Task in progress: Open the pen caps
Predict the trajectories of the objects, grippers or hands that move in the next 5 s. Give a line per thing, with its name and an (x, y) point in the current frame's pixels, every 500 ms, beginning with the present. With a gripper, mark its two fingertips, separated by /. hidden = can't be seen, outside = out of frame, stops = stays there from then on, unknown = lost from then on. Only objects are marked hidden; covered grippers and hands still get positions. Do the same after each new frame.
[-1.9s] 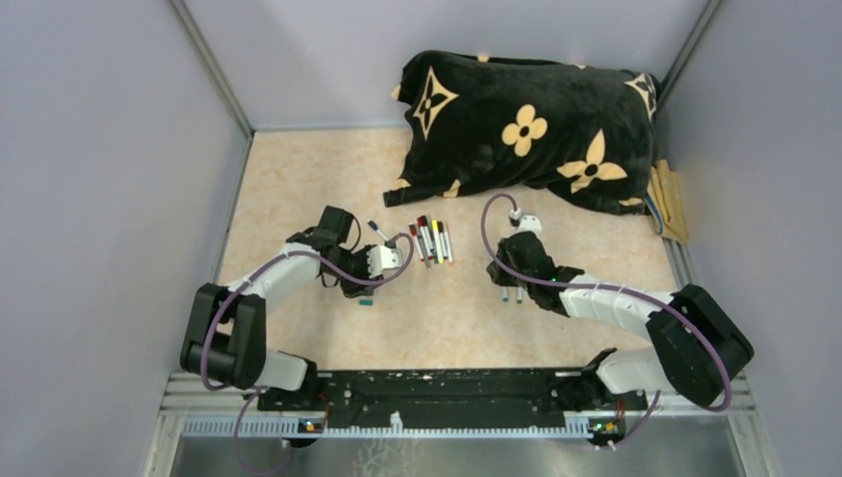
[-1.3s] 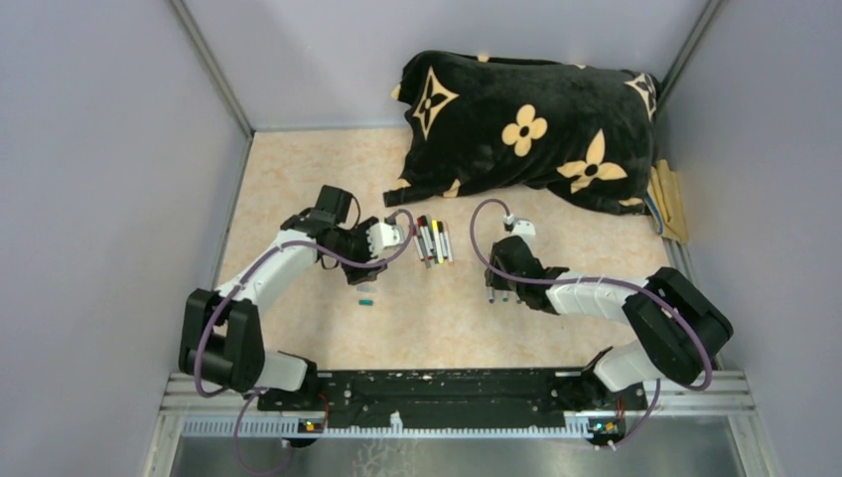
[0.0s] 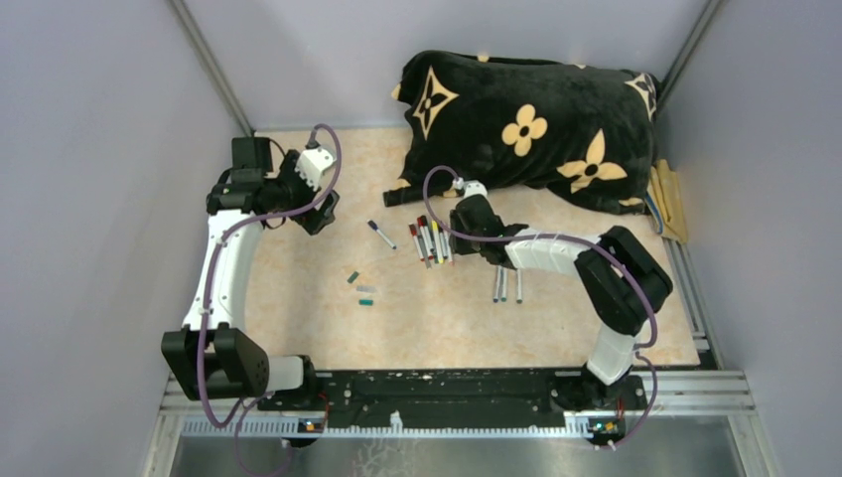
white marker with peach tip: (449, 242) (450, 242) hidden (439, 248) (416, 268) (402, 274) (396, 276) hidden hidden (430, 289) (450, 276)
peach pen cap: (445, 227) hidden hidden (429, 233) (399, 255) hidden hidden hidden hidden hidden hidden
robot's left gripper: (307, 190)/(333, 218) (313, 200)/(337, 228) (323, 206)/(344, 235) (336, 218)/(349, 251) (360, 230)/(361, 271) (376, 255)/(370, 285) (374, 275)/(373, 282) (375, 271)/(374, 276) (374, 269)/(373, 274) (367, 259)/(367, 264) (364, 263)/(364, 267)
robot's right gripper: (449, 242)/(455, 241) (448, 244)/(452, 243) (452, 244)/(452, 244) (441, 238)/(441, 238) (420, 272)/(420, 272) (399, 279)/(399, 279) (395, 278)/(395, 278) (385, 285)/(389, 282) (385, 282)/(385, 282) (414, 291)/(415, 291) (444, 281)/(445, 281)

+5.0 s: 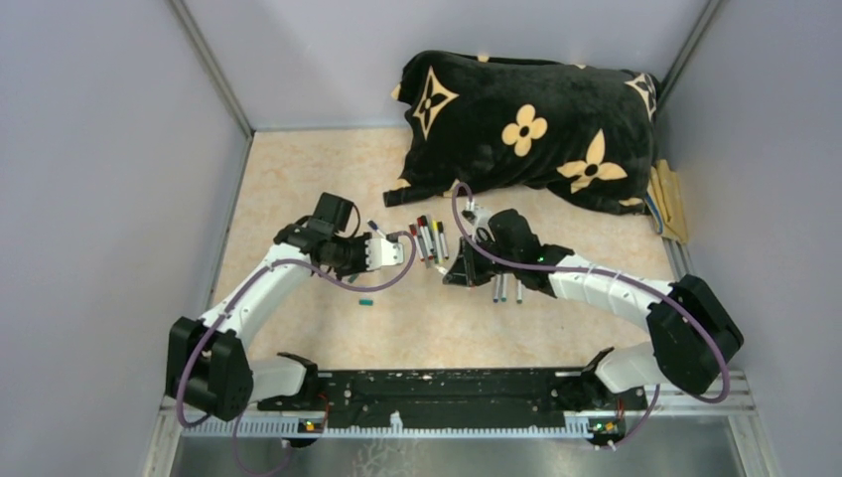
white marker with peach tip: (451, 275) hidden hidden hidden hidden hidden (493, 269) stops
white marker with dark green tip: (443, 240) (443, 240) (443, 240) (443, 240) (443, 240) (443, 240) (444, 240) (444, 240) (438, 248) (426, 264) (414, 280)
robot's left gripper: (365, 264)/(365, 269) (372, 281)/(373, 286) (371, 274)/(374, 289) (370, 251)/(375, 268) (359, 234)/(365, 251) (342, 220)/(352, 239) (335, 217)/(352, 243) (332, 209)/(352, 239) (337, 207)/(356, 237) (364, 223)/(372, 260) (392, 258)/(387, 295)
robot's right gripper: (446, 279)/(447, 279) (478, 262)/(480, 262) (481, 261)/(483, 261) (481, 261)/(488, 261) (489, 266)/(495, 266) (467, 235)/(479, 235) (441, 239)/(448, 238) (443, 242)/(447, 241) (451, 245)/(451, 245) (436, 254)/(436, 254) (412, 282)/(412, 282)

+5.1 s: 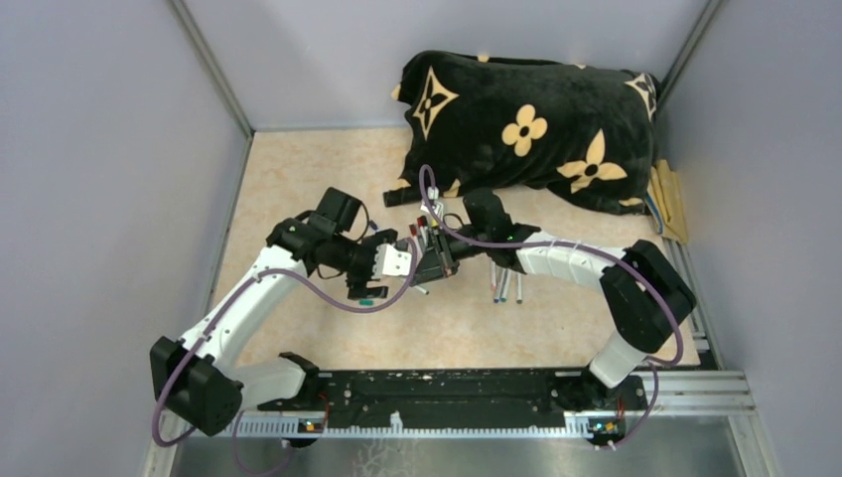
white marker with dark green tip: (412, 282) hidden hidden hidden (445, 287) hidden hidden hidden (531, 273) stops
robot's left gripper: (393, 261)/(386, 296) (391, 275)/(389, 281) (392, 273)/(392, 275) (391, 270)/(390, 273) (363, 256)/(363, 258) (363, 266)/(363, 269) (363, 271)/(364, 275) (363, 267)/(368, 283) (365, 260)/(370, 279) (362, 248)/(369, 267) (332, 222)/(347, 245)
robot's right gripper: (410, 282)/(410, 282) (406, 282)/(406, 282) (398, 285)/(399, 284) (402, 283)/(402, 283) (436, 297)/(436, 297) (484, 264)/(485, 264) (522, 272)/(523, 272) (524, 269)/(526, 269) (522, 267)/(532, 269) (516, 255)/(531, 256) (450, 228)/(460, 226)

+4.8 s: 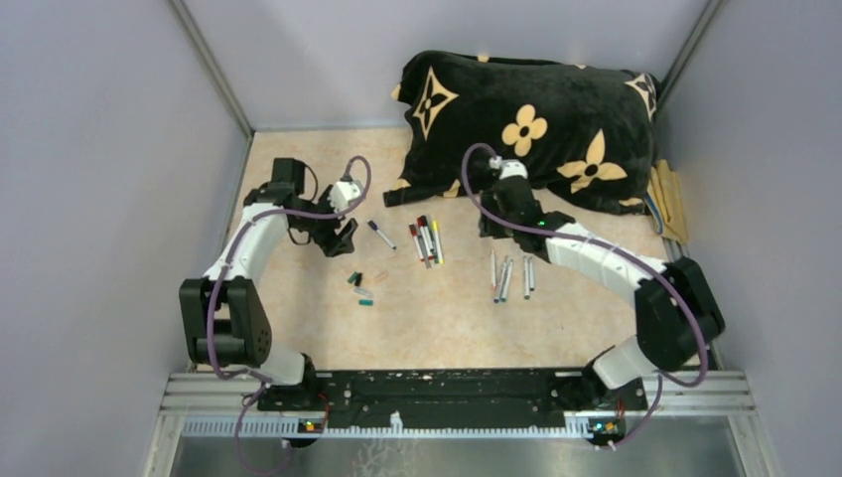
white marker with yellow end: (437, 241) (437, 241) (439, 241) (442, 241) (444, 241) (426, 262) (415, 271) (413, 270) (413, 269) (420, 271) (441, 282)
robot's left gripper: (341, 226)/(353, 249) (333, 220)/(349, 248) (333, 217)/(349, 245) (331, 211)/(349, 240) (336, 198)/(352, 234) (388, 239)/(384, 280) (395, 256)/(389, 280) (390, 265)/(390, 266) (390, 266)/(390, 267) (392, 262)/(392, 264) (357, 244)/(357, 246)
robot's right gripper: (479, 223)/(494, 223) (438, 237)/(445, 235) (435, 242)/(441, 241) (449, 248)/(449, 248) (449, 242)/(449, 242) (419, 263)/(419, 263) (409, 271)/(409, 271) (406, 271)/(408, 270) (400, 277)/(400, 277) (407, 275)/(407, 274) (436, 290)/(437, 290)

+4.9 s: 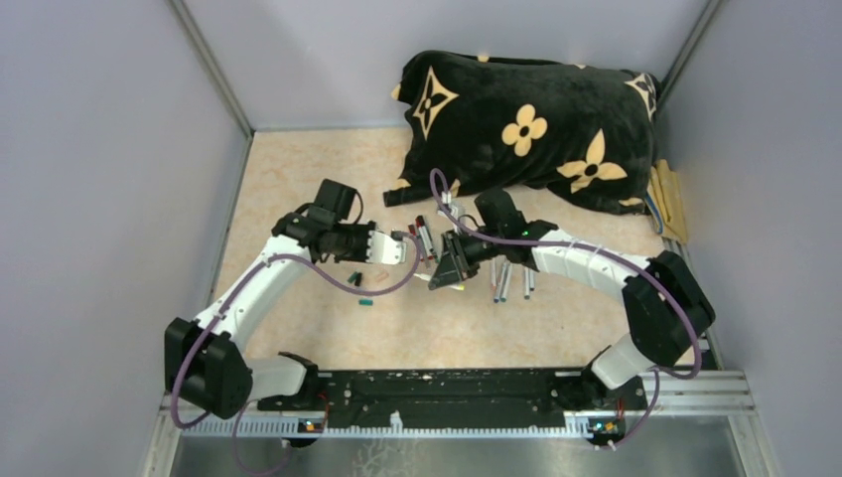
white marker with yellow end: (441, 282) hidden hidden (545, 274) stops
white marker with black tip: (428, 236) (428, 236) (428, 236) (428, 236) (428, 236) (428, 236) (428, 236) (428, 236) (428, 236) (425, 239) (414, 259)
robot's left gripper: (366, 246)/(366, 248) (360, 250)/(360, 252) (367, 263)/(368, 264) (369, 262)/(371, 268) (367, 256)/(371, 268) (348, 212)/(362, 238) (322, 194)/(343, 221) (321, 196)/(342, 222) (322, 196)/(343, 223) (347, 210)/(358, 247) (385, 243)/(379, 283)
robot's right gripper: (430, 286)/(431, 285) (473, 257)/(475, 257) (544, 269)/(547, 270) (541, 270)/(545, 271) (538, 267)/(544, 268) (516, 233)/(529, 235) (431, 232)/(444, 229) (422, 235)/(429, 233) (428, 235)/(428, 235) (424, 238)/(424, 238) (409, 272)/(409, 272)

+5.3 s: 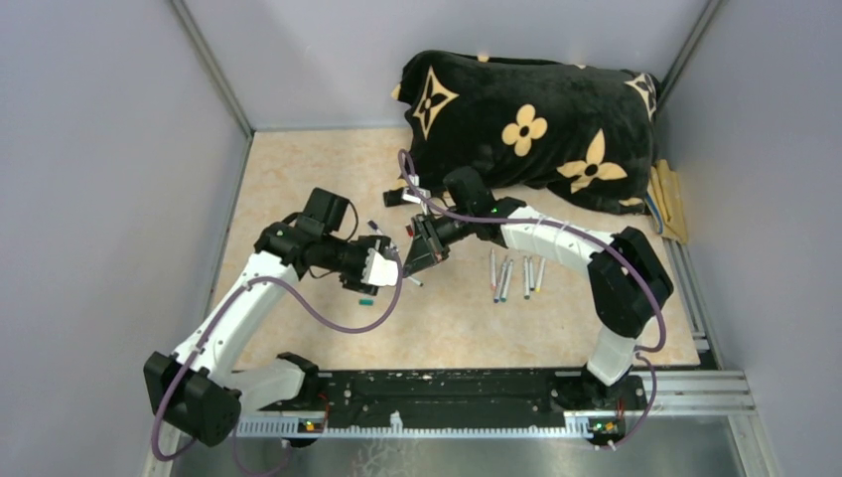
white marker with black tip: (407, 273) (408, 270) (409, 268) (442, 266) (484, 262) (524, 258) (523, 262) stops
robot's left gripper: (390, 258)/(384, 285) (387, 267)/(386, 272) (386, 262)/(385, 266) (361, 250)/(361, 254) (362, 259)/(363, 263) (360, 255)/(361, 258) (359, 255)/(362, 266) (353, 224)/(363, 245) (337, 201)/(356, 231) (332, 192)/(354, 222) (332, 191)/(354, 221)
robot's right gripper: (402, 275)/(402, 275) (398, 277)/(400, 276) (396, 278)/(396, 278) (437, 291)/(437, 291) (503, 252)/(503, 252) (519, 254)/(520, 254) (515, 259)/(521, 260) (494, 232)/(504, 232) (434, 234)/(439, 232) (432, 237)/(436, 236) (437, 239)/(437, 239)

